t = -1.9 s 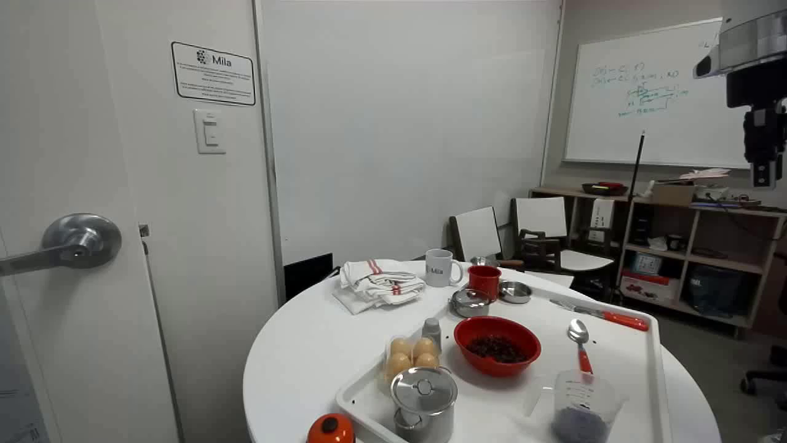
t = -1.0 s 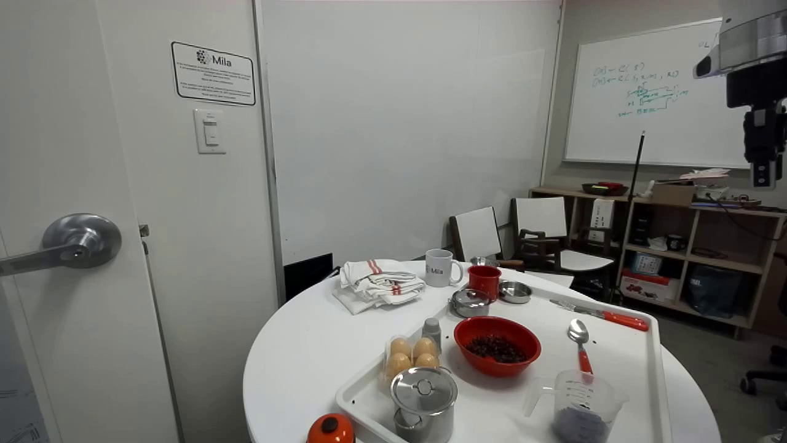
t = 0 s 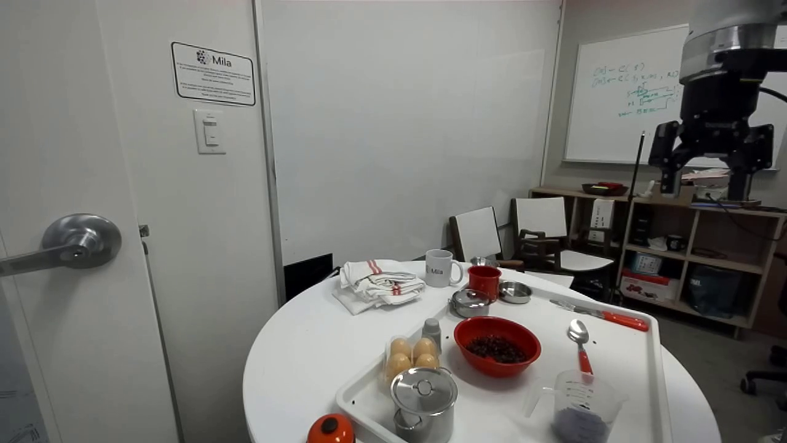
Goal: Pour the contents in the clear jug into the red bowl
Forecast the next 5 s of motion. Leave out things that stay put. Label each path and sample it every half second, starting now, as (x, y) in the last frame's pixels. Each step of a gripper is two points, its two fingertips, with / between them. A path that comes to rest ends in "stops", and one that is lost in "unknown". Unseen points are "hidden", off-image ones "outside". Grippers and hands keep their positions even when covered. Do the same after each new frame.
gripper: (732, 200)/(671, 199) (702, 204)/(624, 192) (707, 201)/(626, 188) (705, 235)/(627, 215) (682, 258)/(619, 231) (660, 238)/(612, 216) (681, 239)/(635, 220) (673, 256)/(640, 235) (661, 285)/(621, 250) (664, 293)/(624, 258) (612, 323)/(590, 292)

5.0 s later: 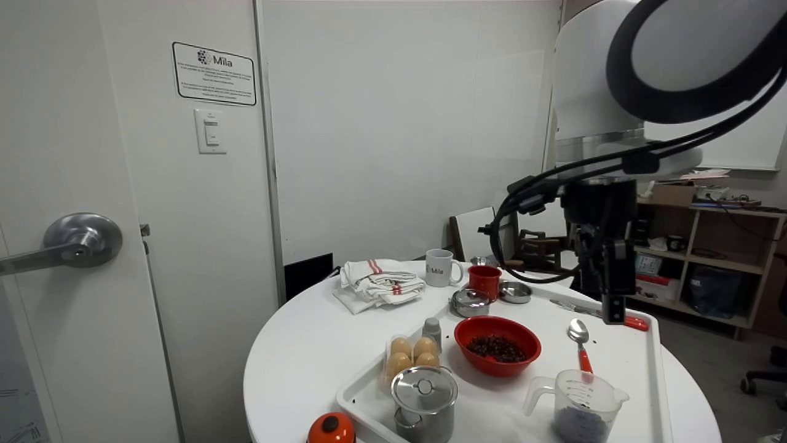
clear measuring jug: (583, 409) (583, 409) (583, 409) (583, 409) (589, 411) (599, 410) (601, 390) (594, 348) (566, 316) (549, 314) (536, 319)
gripper: (612, 323)/(590, 292) (570, 355)/(564, 323) (559, 382)/(555, 344) (554, 392)/(550, 353) (567, 407)/(558, 380) (570, 409)/(564, 396) (576, 382)/(568, 372) (572, 338)/(563, 330) (549, 300)/(539, 296) (542, 299)/(529, 298) (533, 306)/(519, 306)

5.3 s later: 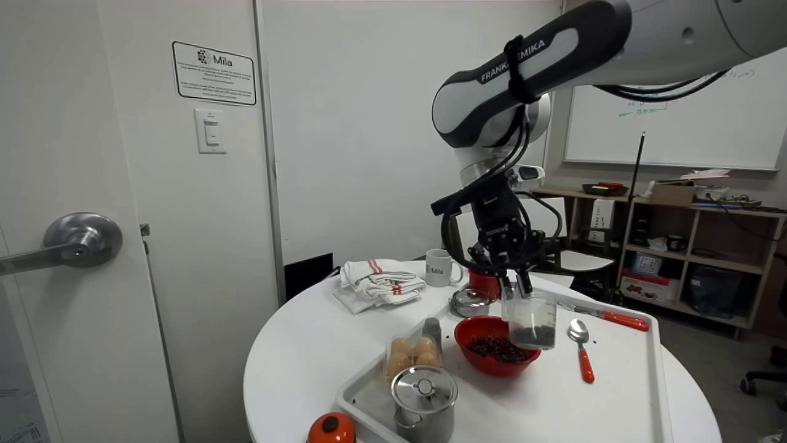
clear measuring jug: (530, 319) (518, 308) (506, 299) (492, 298) (490, 297) (488, 297) (491, 296) (500, 288) (498, 269) (495, 262) (492, 254)
gripper: (529, 300)/(514, 302) (516, 285)/(502, 288) (507, 274)/(492, 278) (495, 273)/(481, 276) (496, 273)/(481, 275) (491, 269)/(476, 271) (499, 273)/(483, 275) (511, 264)/(495, 266) (509, 245)/(494, 246) (508, 239)/(492, 239) (508, 236)/(493, 235)

